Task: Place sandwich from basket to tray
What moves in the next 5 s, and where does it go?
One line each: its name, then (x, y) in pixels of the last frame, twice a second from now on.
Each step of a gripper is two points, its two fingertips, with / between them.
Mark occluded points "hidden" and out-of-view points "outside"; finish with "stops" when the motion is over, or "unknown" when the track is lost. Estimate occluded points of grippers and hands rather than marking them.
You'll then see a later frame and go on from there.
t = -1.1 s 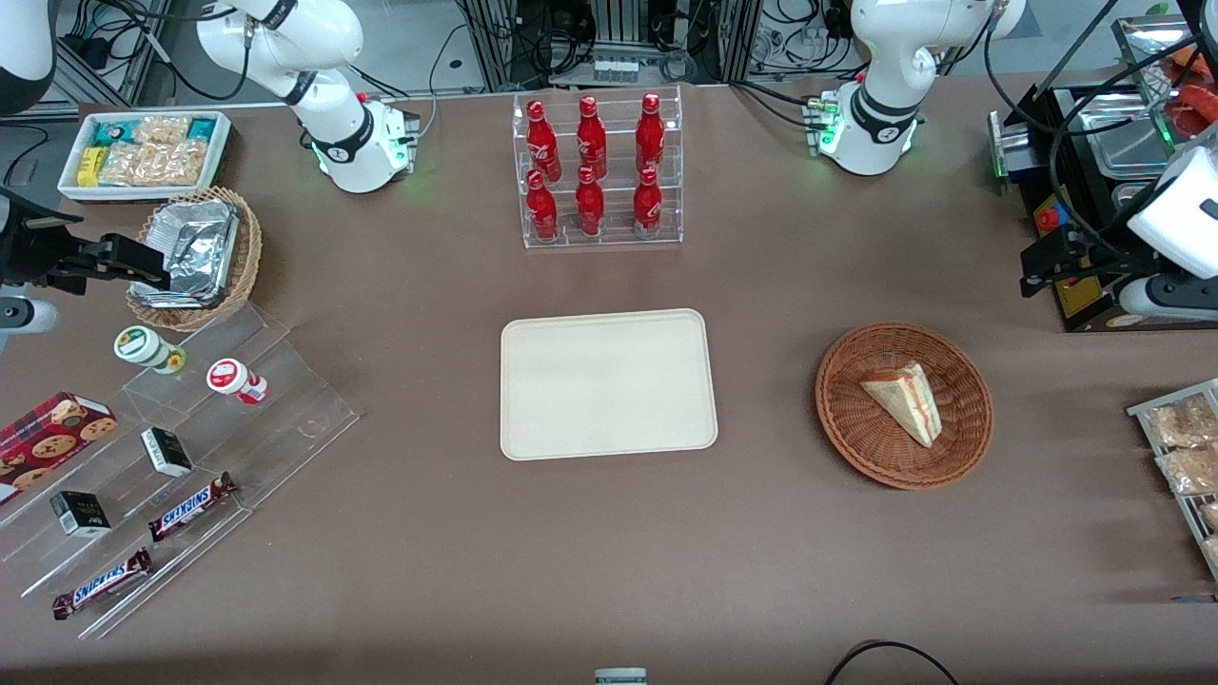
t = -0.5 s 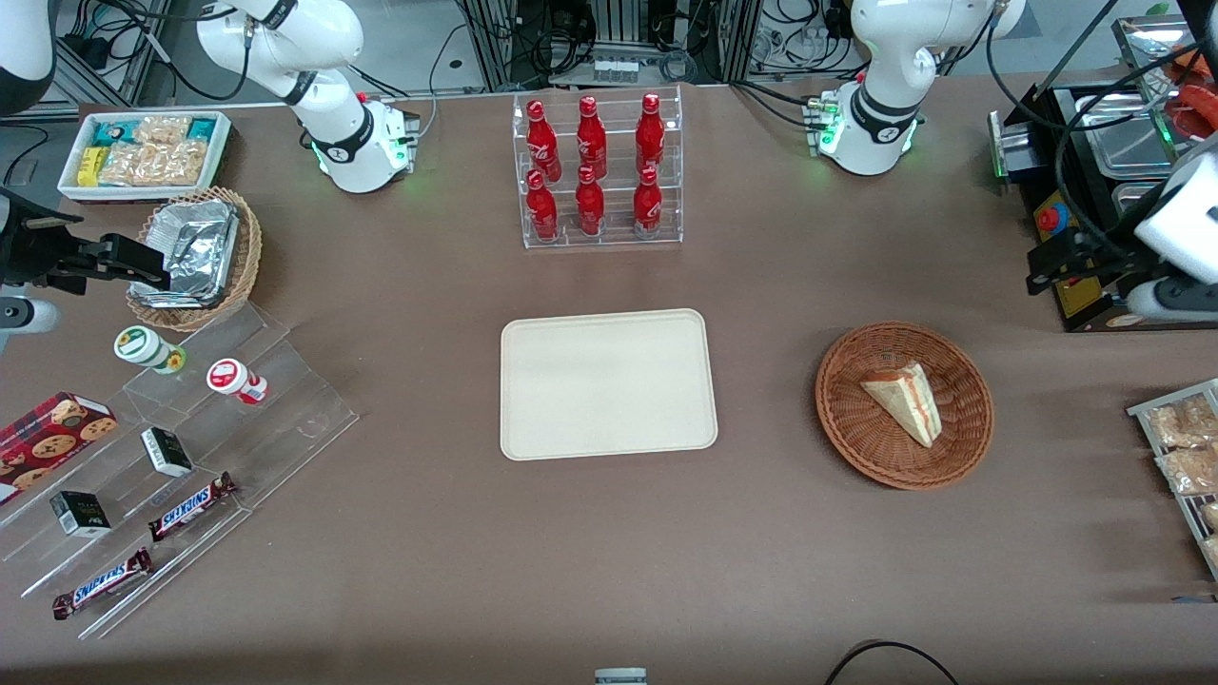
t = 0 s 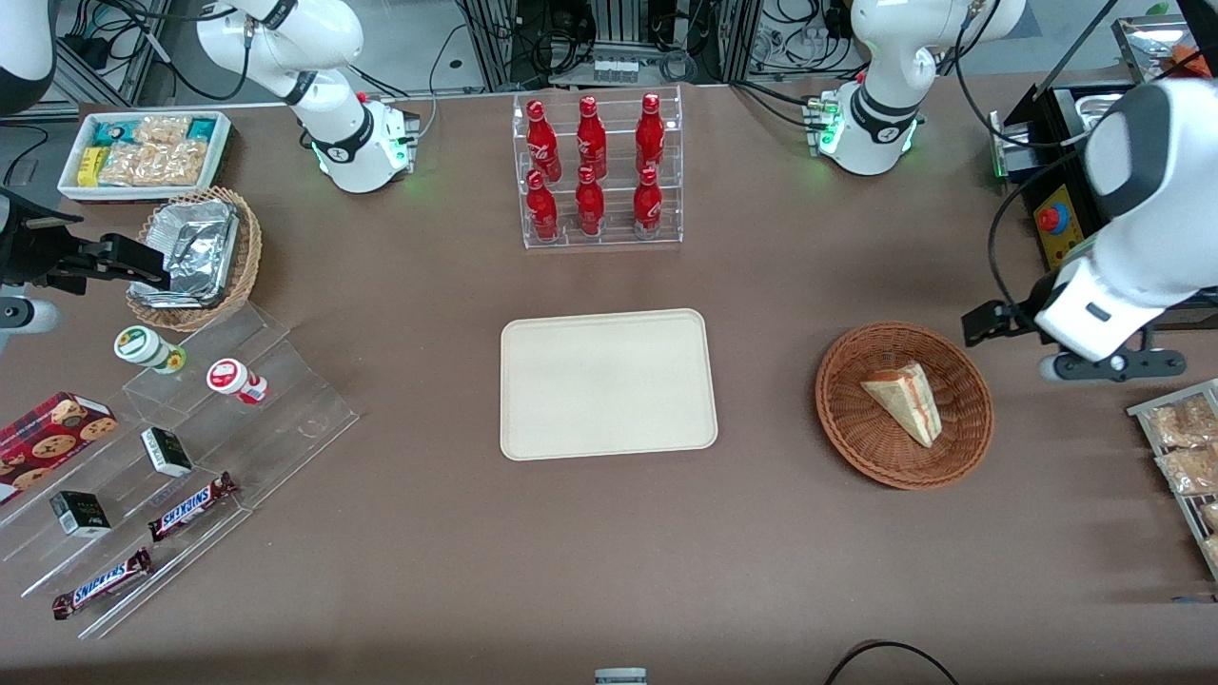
triangular sandwich: (906, 401) (906, 401) (906, 401) (906, 401) (906, 401) (910, 402) (891, 403) (797, 402) (711, 401) (649, 397) (624, 390)
gripper: (971, 340)/(1040, 336) (926, 369)/(982, 352) (905, 389)/(952, 363) (895, 389)/(940, 365) (888, 398)/(930, 375) (900, 394)/(915, 385) (913, 383)/(922, 380) (806, 376)/(816, 374) (687, 373)/(697, 373) (634, 377)/(643, 377) (621, 366)/(629, 366)

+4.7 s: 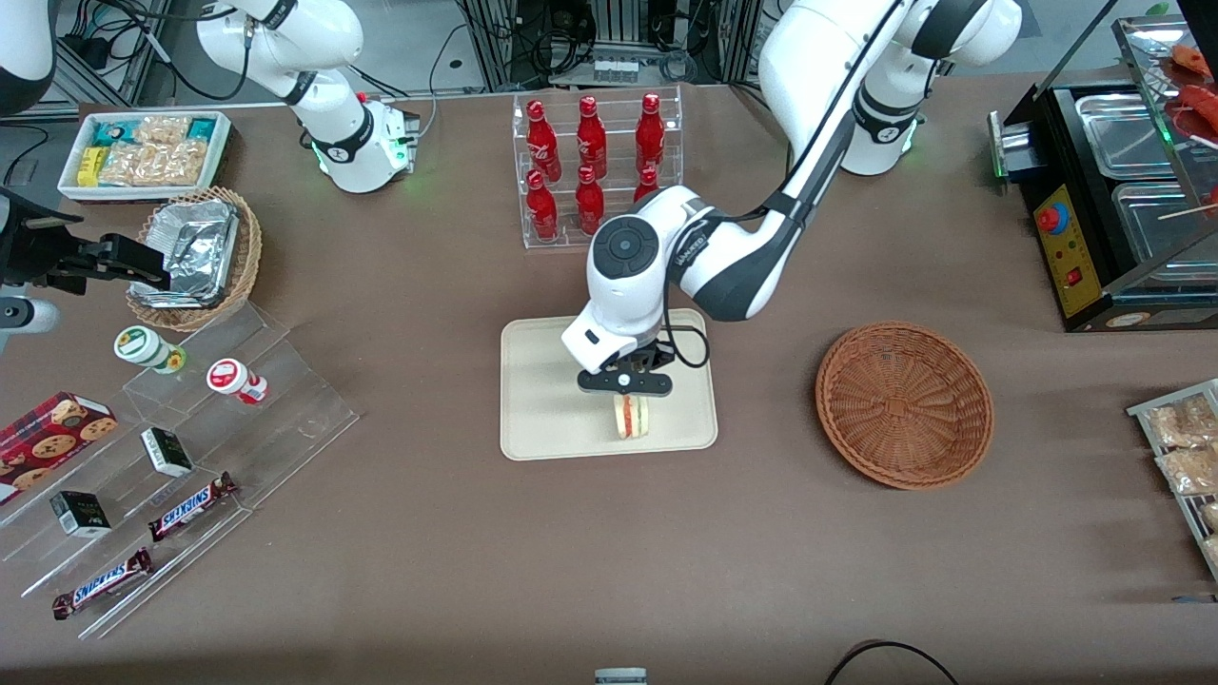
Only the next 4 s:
gripper: (627, 372)/(636, 373) (621, 365)/(629, 366) (612, 361)/(619, 362) (595, 362)/(627, 364) (605, 379)/(661, 373) (722, 381)/(787, 366) (849, 353)/(920, 342) (963, 291)/(1039, 289) (1011, 289)/(1089, 289)

